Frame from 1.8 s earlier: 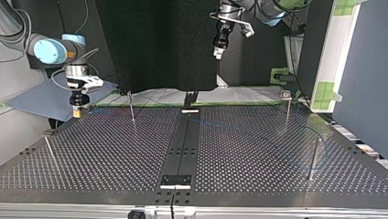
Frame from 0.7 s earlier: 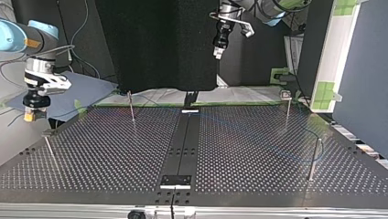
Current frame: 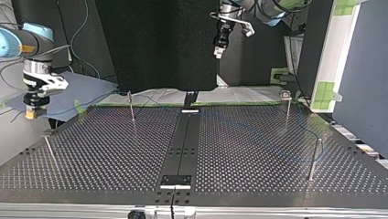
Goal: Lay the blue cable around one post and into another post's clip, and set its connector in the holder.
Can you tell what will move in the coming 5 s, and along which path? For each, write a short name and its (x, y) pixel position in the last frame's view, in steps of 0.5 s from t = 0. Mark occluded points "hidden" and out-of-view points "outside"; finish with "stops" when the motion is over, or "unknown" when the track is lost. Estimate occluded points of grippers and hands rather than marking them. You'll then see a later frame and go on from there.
robot's right gripper: (36, 113) (47, 119) (45, 123) (48, 125) (45, 125) (48, 127) (50, 129) stops

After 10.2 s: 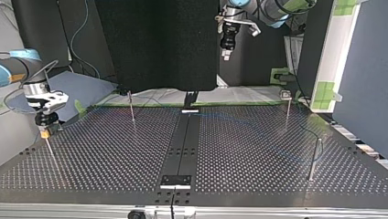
robot's right gripper: (50, 131) (51, 131) (52, 130) (54, 129) (59, 130) (63, 130) (57, 126) (50, 126) stops

